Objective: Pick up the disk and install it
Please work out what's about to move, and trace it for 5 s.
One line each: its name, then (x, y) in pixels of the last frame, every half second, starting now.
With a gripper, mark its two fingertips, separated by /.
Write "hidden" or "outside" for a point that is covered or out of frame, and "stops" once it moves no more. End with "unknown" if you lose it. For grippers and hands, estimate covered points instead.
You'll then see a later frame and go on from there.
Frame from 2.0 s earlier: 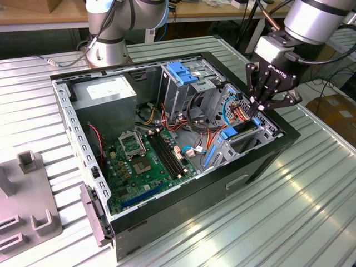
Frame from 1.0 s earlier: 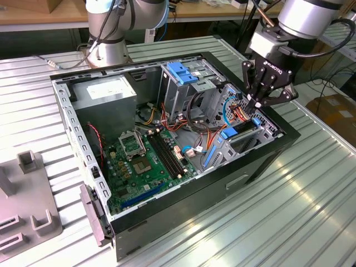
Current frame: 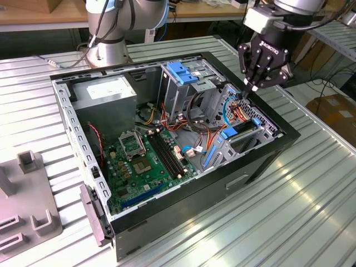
gripper: (248, 96)/(248, 96) (243, 91)/(243, 91) (241, 89)/(241, 89) (239, 87)/(245, 91) (240, 90)/(247, 94) (237, 90)/(244, 95) (235, 90)/(241, 93) (237, 92)/(244, 95) (241, 97)/(241, 97) (241, 99)/(244, 100) (241, 102)/(244, 103)

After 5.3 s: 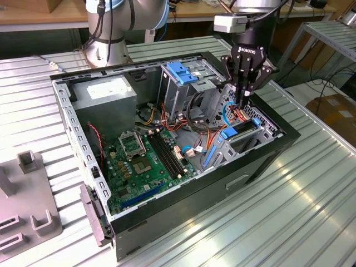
gripper: (242, 103)/(244, 104) (239, 104)/(244, 106) (240, 105)/(242, 106) (243, 110)/(245, 110) (242, 113)/(244, 114) (242, 114)/(244, 115) (242, 117)/(244, 118) stops

